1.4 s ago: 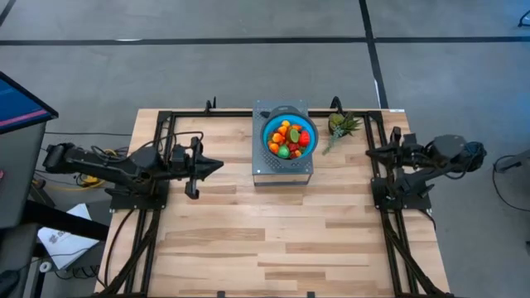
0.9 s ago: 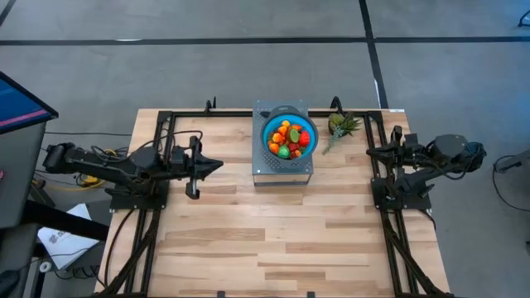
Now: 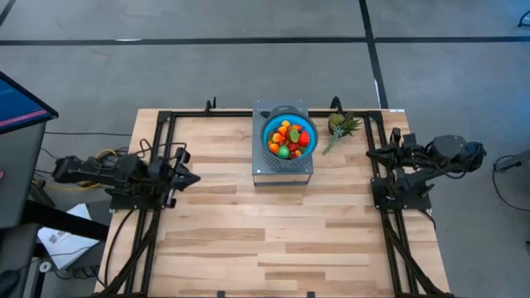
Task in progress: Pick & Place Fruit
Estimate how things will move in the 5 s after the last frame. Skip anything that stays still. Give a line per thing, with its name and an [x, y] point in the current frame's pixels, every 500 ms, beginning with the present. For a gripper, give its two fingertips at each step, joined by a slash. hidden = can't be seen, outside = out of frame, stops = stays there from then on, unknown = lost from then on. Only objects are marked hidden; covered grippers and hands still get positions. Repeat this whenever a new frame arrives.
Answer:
robot's right gripper: [366, 154]/[366, 154] [366, 154]/[366, 154] [365, 155]/[365, 155] [365, 155]/[365, 155] [375, 148]/[375, 148] [370, 147]/[370, 147] [360, 157]/[360, 157] [347, 183]/[347, 183] [340, 195]/[340, 195] [340, 204]/[340, 204] [340, 204]/[340, 204]

